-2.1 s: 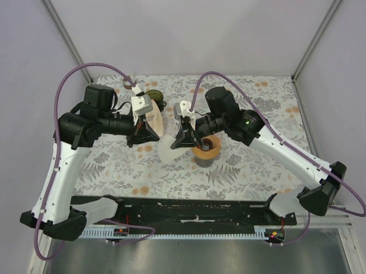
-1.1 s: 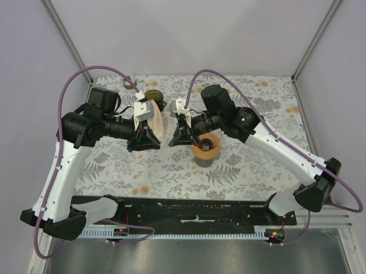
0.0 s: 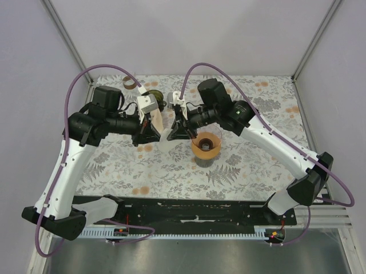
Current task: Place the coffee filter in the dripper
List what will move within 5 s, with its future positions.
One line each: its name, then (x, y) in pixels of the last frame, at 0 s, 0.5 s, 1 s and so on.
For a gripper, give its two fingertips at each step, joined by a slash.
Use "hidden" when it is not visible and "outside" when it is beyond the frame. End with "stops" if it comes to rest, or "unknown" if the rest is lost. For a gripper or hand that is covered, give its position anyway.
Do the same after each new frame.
white paper coffee filter: (168, 140) (160, 117) (157, 124) (157, 124) (154, 124) (150, 124) (157, 117) (157, 120) (158, 119) (159, 115) (159, 112)
robot's left gripper: (163, 139)/(163, 139) (156, 117)/(156, 117) (158, 113)/(158, 113) (156, 113)/(156, 113) (156, 113)/(156, 113) (155, 113)/(155, 113) (150, 113)/(150, 113) (156, 116)/(156, 116) (155, 113)/(155, 113) (149, 108)/(159, 110) (151, 107)/(151, 107)
robot's right gripper: (168, 138)/(167, 137) (167, 119)/(177, 104) (154, 119)/(159, 114) (156, 115)/(161, 111) (158, 111)/(161, 108) (154, 112)/(154, 112) (163, 107)/(163, 107) (156, 111)/(160, 108) (157, 113)/(157, 113) (163, 109)/(163, 109) (166, 104)/(166, 104)

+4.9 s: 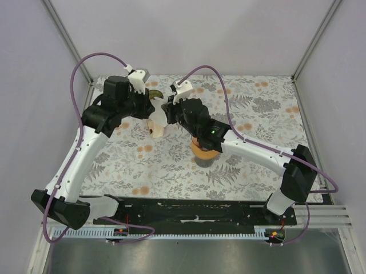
white paper coffee filter: (158, 112) (159, 111) (160, 109) (160, 108) (162, 107) (174, 108) (195, 115) (206, 129) (206, 136) stops
robot's left gripper: (153, 109)/(154, 109) (150, 105)/(150, 105) (155, 107)/(155, 107) (150, 104)/(152, 104) (155, 108)/(157, 109) (154, 106)/(159, 109) (160, 100)/(170, 108) (178, 109)/(188, 117) (191, 121)/(198, 127) (195, 125)/(195, 125) (197, 123)/(197, 123)
robot's right gripper: (163, 105)/(163, 105) (167, 101)/(169, 101) (166, 101)/(166, 101) (169, 100)/(169, 100) (169, 101)/(169, 101) (176, 99)/(176, 99) (201, 105)/(201, 105) (212, 132)/(212, 132) (210, 138)/(210, 138) (209, 140)/(214, 137) (211, 138)/(220, 130)

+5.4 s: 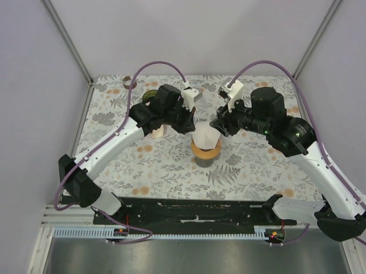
robot's left gripper: (195, 129)/(195, 129) (194, 130)/(194, 130) (187, 128)/(193, 131) (178, 119)/(185, 120) (184, 132)/(191, 132) (187, 134)/(192, 135) (187, 134)/(191, 134) (187, 134)/(191, 135) (187, 134)/(191, 135) (186, 133)/(190, 134) (184, 127)/(189, 128)
robot's right gripper: (210, 123)/(216, 116) (204, 133)/(204, 133) (205, 137)/(205, 137) (203, 143)/(203, 143) (202, 143)/(202, 143) (201, 139)/(201, 139) (200, 139)/(200, 139) (200, 133)/(204, 130) (213, 129)/(224, 123) (212, 137)/(222, 132) (209, 135)/(220, 128)

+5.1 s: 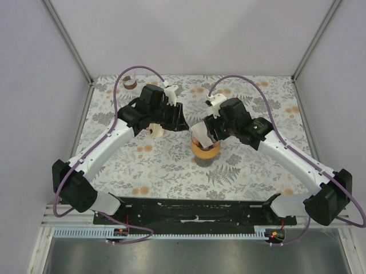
white paper coffee filter: (204, 134) (205, 134) (206, 134) (206, 134) (207, 133) (212, 127) (230, 114) (241, 106) stops
glass dripper carafe with orange collar: (206, 148) (206, 148) (206, 148) (206, 148) (207, 147) (211, 141) (228, 128) (237, 121) stops
robot's left gripper: (184, 127)/(188, 128) (182, 125)/(188, 126) (168, 113)/(176, 115) (139, 106)/(151, 107) (131, 114)/(143, 114) (130, 112)/(141, 113) (129, 111)/(140, 113) (123, 93)/(135, 94) (115, 77)/(126, 75) (120, 80)/(125, 79) (118, 82)/(118, 82)
robot's right gripper: (209, 134)/(220, 128) (209, 130)/(221, 122) (204, 137)/(211, 122) (185, 185)/(177, 173) (200, 174)/(191, 165) (207, 162)/(199, 153) (220, 148)/(214, 138) (227, 140)/(223, 128) (212, 141)/(209, 125) (198, 133)/(199, 115) (197, 131)/(202, 113)

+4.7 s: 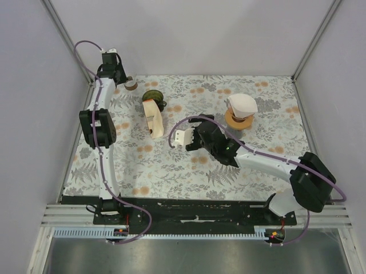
small glass with brown band: (130, 83) (120, 70) (172, 115) (184, 145) stops
dark green dripper: (154, 100) (154, 100) hidden (154, 100) (154, 100) (154, 100) (154, 100) (154, 96) (140, 71) (152, 82) (174, 107)
robot's left gripper: (123, 80)/(123, 80) (114, 65)/(114, 65) (171, 108)/(171, 108) (185, 136)/(185, 136) (185, 132)/(192, 142) (148, 65)/(162, 69) (142, 93)/(153, 93) (149, 98)/(149, 98) (129, 72)/(129, 72) (176, 98)/(176, 98) (180, 111)/(180, 111)
robot's right gripper: (199, 133)/(201, 115) (196, 129)/(206, 111) (216, 112)/(237, 96) (218, 116)/(239, 100) (218, 119)/(239, 102) (216, 120)/(236, 104) (217, 122)/(236, 105) (217, 122)/(236, 105) (213, 125)/(231, 107) (192, 128)/(204, 109) (192, 128)/(199, 116)

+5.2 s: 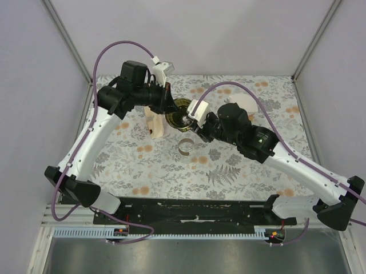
dark green dripper: (181, 114) (184, 120) (186, 132) (186, 134) stops
robot's left gripper: (178, 110)/(178, 110) (169, 110)/(180, 115) (142, 99)/(156, 103) (138, 102)/(151, 105) (138, 102)/(151, 105) (137, 102)/(150, 105) (141, 109)/(148, 111) (150, 116)/(155, 119) (152, 118)/(158, 121) (149, 111)/(149, 111) (152, 109)/(152, 109)
robot's right gripper: (192, 127)/(195, 121) (196, 128)/(197, 126) (199, 143)/(200, 141) (196, 142)/(197, 140) (196, 143)/(197, 141) (195, 147)/(199, 140) (197, 151)/(206, 134) (205, 144)/(216, 125) (206, 144)/(218, 125) (208, 145)/(220, 126) (201, 140)/(209, 117)

